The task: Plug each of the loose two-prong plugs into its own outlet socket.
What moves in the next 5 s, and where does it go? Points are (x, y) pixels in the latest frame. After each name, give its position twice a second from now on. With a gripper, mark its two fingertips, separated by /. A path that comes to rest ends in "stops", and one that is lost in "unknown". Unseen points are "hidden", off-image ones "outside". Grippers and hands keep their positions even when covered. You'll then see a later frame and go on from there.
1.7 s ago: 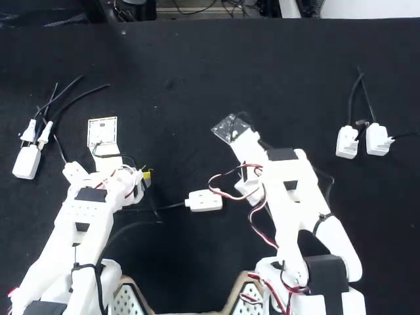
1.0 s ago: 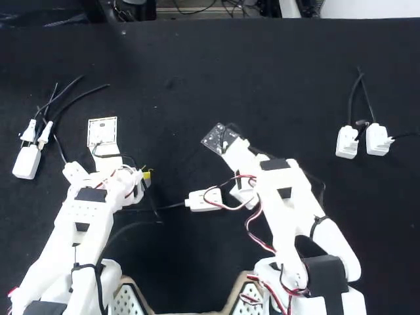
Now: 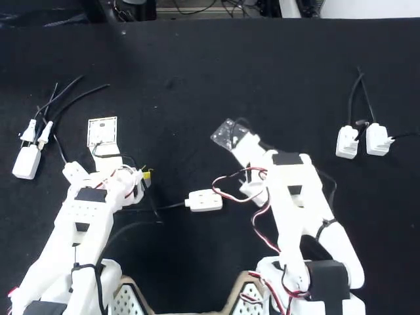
right gripper: (258, 200)/(266, 193) (261, 196)/(269, 189) (257, 204)/(265, 196) (253, 205)/(261, 198) (253, 203)/(261, 195) (249, 207)/(256, 199) (243, 211)/(251, 204) (241, 211)/(249, 203) (239, 210)/(247, 203) (240, 210)/(247, 203) (250, 210)/(257, 203)

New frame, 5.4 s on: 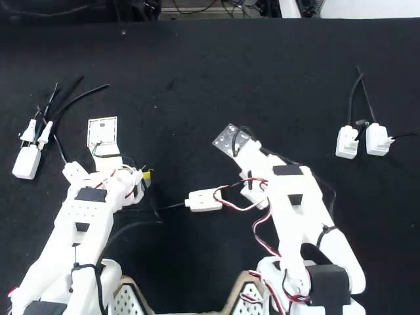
left gripper: (117, 182)/(147, 180) (117, 182)/(147, 180) (117, 182)/(147, 180) (117, 182)/(147, 180) (117, 182)/(147, 180) (120, 176)/(152, 177) (124, 170)/(157, 174) (125, 168)/(159, 172) stops
right gripper: (258, 203)/(266, 196) (257, 204)/(265, 197) (253, 204)/(261, 196) (245, 199)/(253, 192) (236, 192)/(244, 184) (210, 199)/(218, 191) (184, 206)/(191, 198) (175, 203)/(182, 194) (169, 195)/(175, 187) (166, 191)/(173, 184) (166, 190)/(173, 183)

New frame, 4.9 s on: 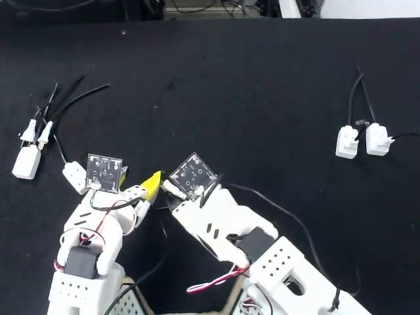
white two-prong plug with black cord: (173, 189) (173, 188) hidden hidden (216, 181) (217, 183) (219, 188) (220, 190) (220, 196) stops
left gripper: (126, 167)/(161, 171) (125, 167)/(160, 171) (121, 167)/(156, 170) (117, 167)/(151, 169) stops
right gripper: (166, 190)/(173, 183) (165, 190)/(173, 183) (192, 190)/(200, 183) (218, 190)/(226, 183) (214, 185)/(223, 180) (212, 186)/(222, 181) (215, 191)/(224, 186) (215, 193)/(224, 188) (215, 199)/(225, 194) stops

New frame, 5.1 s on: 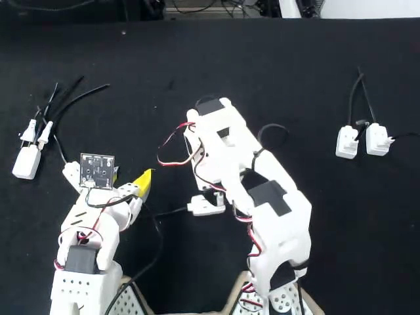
white outlet socket with black cord: (206, 205) (208, 204) (209, 204) (209, 204) (210, 203) hidden (304, 143) (309, 139) (314, 136) hidden hidden
left gripper: (117, 167)/(151, 169) (117, 167)/(151, 169) (97, 171)/(123, 165) (77, 174)/(98, 161) (67, 175)/(91, 157) stops
right gripper: (215, 201)/(224, 196) (223, 190)/(232, 184) (220, 192)/(227, 185) (215, 201)/(219, 193) (215, 207)/(217, 198) (254, 178)/(261, 171) (290, 154)/(299, 151) (310, 141)/(320, 138) (312, 139)/(325, 136) (303, 134)/(320, 130) (290, 124)/(307, 121)

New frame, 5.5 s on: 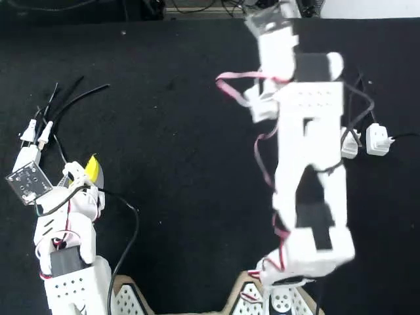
white outlet socket with black cord: (78, 177) (78, 177) (78, 177) (78, 177) (78, 177) (78, 177) (91, 174) (140, 186) (134, 187) (138, 189) (154, 194)
left gripper: (68, 175)/(93, 155) (68, 175)/(94, 156) (43, 157)/(72, 138) (50, 166)/(78, 152) (56, 174)/(85, 167) (64, 179)/(95, 171) (81, 177)/(105, 171) (130, 186)/(155, 189) (104, 185)/(127, 188) (96, 186)/(118, 190) (115, 190)/(137, 195)
right gripper: (278, 115)/(295, 112) (222, 177)/(236, 168) (205, 196)/(218, 184) (204, 196)/(217, 184) (203, 196)/(217, 184) (203, 196)/(217, 184) (222, 185)/(236, 176) (251, 173)/(268, 169) (250, 173)/(267, 169) (252, 172)/(268, 168) (257, 170)/(274, 167)

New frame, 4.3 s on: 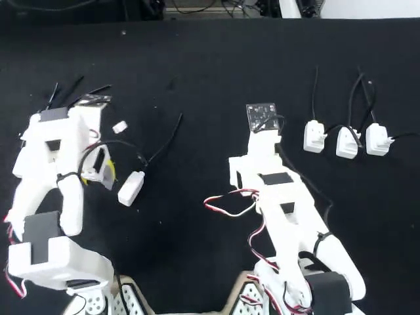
white outlet socket with black cord: (131, 188) (147, 192) (164, 196) (177, 200) (182, 200) (187, 200) (177, 197) (165, 196) stops
left gripper: (88, 184)/(110, 188) (108, 188)/(129, 193) (127, 192)/(148, 198) (145, 192)/(166, 198) (157, 180)/(177, 183) (169, 168)/(189, 167) (136, 178)/(152, 176) (98, 192)/(123, 188) (36, 147)/(66, 138) (32, 141)/(59, 139) (35, 136)/(59, 135)
right gripper: (249, 173)/(266, 169) (255, 170)/(271, 167) (260, 168)/(277, 166) (264, 167)/(282, 165) stops

